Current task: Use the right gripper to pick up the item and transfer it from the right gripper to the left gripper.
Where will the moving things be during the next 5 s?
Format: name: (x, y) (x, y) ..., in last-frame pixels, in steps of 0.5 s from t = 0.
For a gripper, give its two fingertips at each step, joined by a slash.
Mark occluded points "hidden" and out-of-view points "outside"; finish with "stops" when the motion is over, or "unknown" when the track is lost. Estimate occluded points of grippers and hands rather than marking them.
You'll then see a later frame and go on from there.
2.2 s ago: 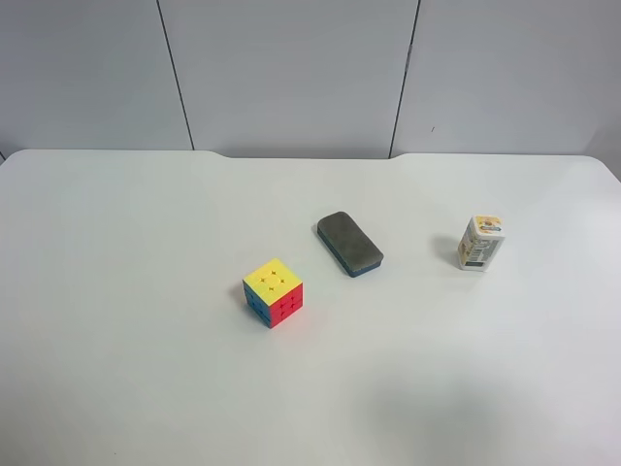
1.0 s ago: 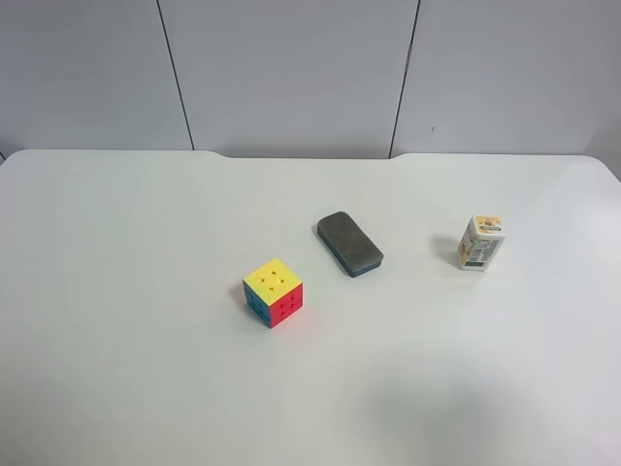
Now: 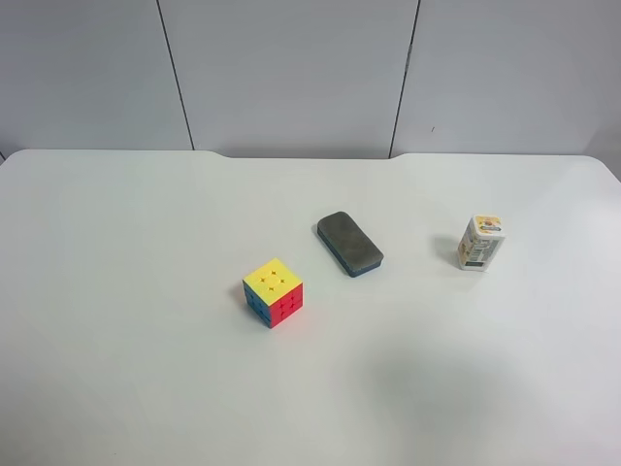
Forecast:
right gripper: outside (595, 192)/(619, 199) (547, 137)/(619, 138) (500, 151)/(601, 149) (472, 178)/(565, 174) (464, 204)/(552, 196) (456, 229)/(538, 218) (450, 243)/(527, 232) (442, 243)/(517, 237) (440, 245)/(505, 240) (448, 247)/(496, 242)

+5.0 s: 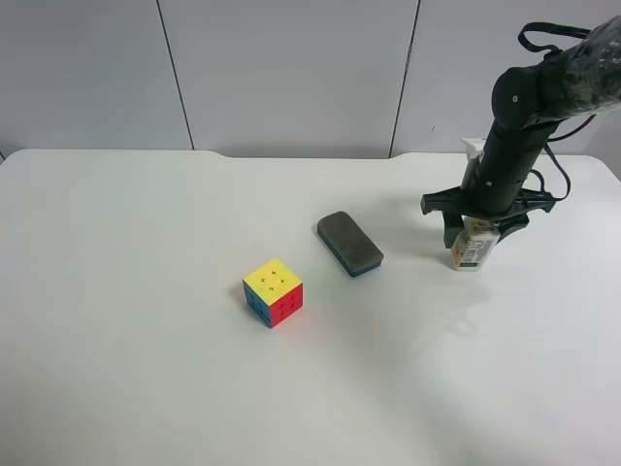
small white box with orange fruit label: (475, 244) (471, 243) (479, 222) (469, 199) (428, 196) (371, 214) (317, 233) (279, 242) (241, 252) (206, 253) (177, 236)
left gripper: outside outside outside outside outside outside outside outside outside (79, 348)/(37, 249) (111, 327)/(67, 232)
right gripper: (448, 247)/(496, 242) (452, 247)/(490, 242) (460, 226)/(500, 220) (449, 201)/(492, 196) (409, 196)/(451, 191) (353, 215)/(392, 207) (299, 235)/(336, 225) (260, 245)/(298, 233) (222, 254)/(260, 240) (185, 253)/(225, 240) (153, 229)/(196, 225)

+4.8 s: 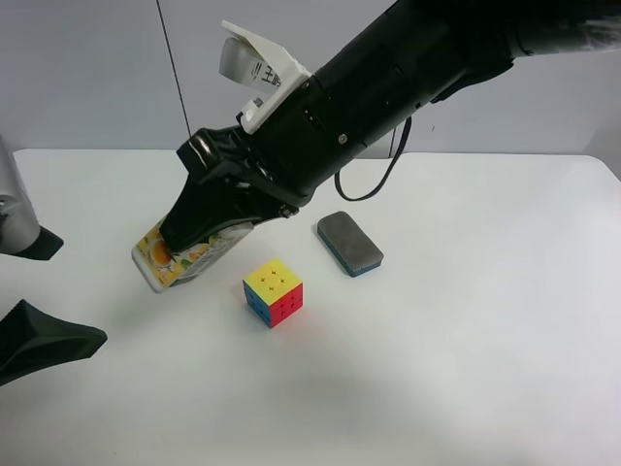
small white box with orange fruit label: (190, 247) (162, 225) (160, 207) (146, 186) (144, 181) (145, 178) stops
left gripper: (105, 337)/(62, 243) (117, 316)/(73, 220) (140, 282)/(96, 189) (157, 273)/(113, 176) (167, 247)/(126, 154) (163, 214)/(135, 159) stops
right gripper: (167, 243)/(209, 234) (137, 214)/(182, 214) (133, 196)/(180, 197) (119, 171)/(168, 182) (117, 166)/(166, 181) (115, 165)/(166, 181) (91, 162)/(184, 196) (81, 162)/(192, 204) (77, 171)/(195, 210) (73, 187)/(202, 220) (85, 205)/(217, 229)

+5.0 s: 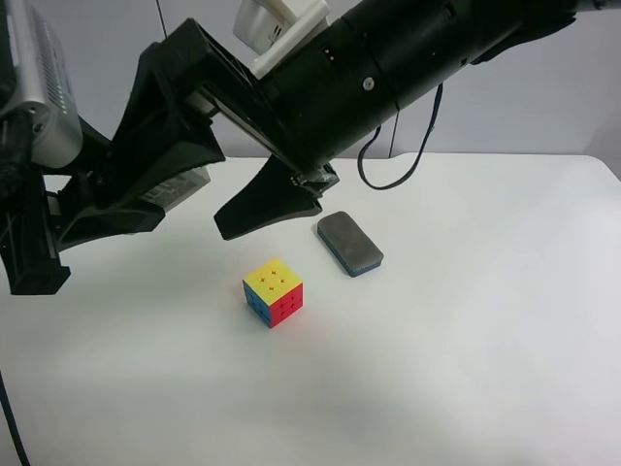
small white box with orange fruit label: (146, 177) (146, 176) (146, 176) (146, 183) (143, 199) (143, 200) (142, 202) (143, 202) (126, 207) (103, 216) (73, 233)
left gripper: (163, 213)/(137, 162) (163, 213)/(137, 162) (163, 213)/(137, 162) (161, 221)/(136, 170) (157, 238)/(133, 185) (157, 239)/(133, 186) (156, 240)/(132, 187) (158, 239)/(133, 189) (144, 239)/(115, 198) (125, 242)/(92, 210) (98, 255)/(65, 229)
right gripper: (85, 205)/(217, 229) (166, 245)/(274, 238) (307, 262)/(371, 226) (440, 309)/(478, 205) (553, 404)/(578, 275) (590, 459)/(618, 327) (599, 452)/(619, 323) outside outside outside outside

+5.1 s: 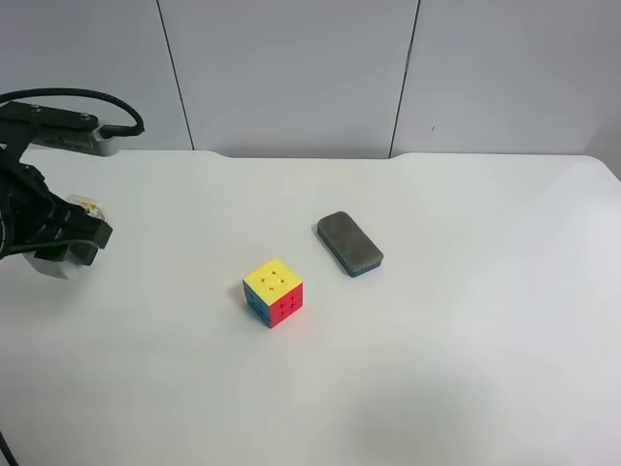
small white box with orange fruit label: (66, 237) (79, 243) (106, 250) (116, 257) (118, 266) stops
left gripper: (91, 258)/(58, 233) (100, 259)/(69, 239) (123, 266)/(95, 248) (136, 268)/(98, 250) (148, 270)/(89, 250) (128, 286)/(65, 263) (70, 290)/(22, 267) outside outside outside outside

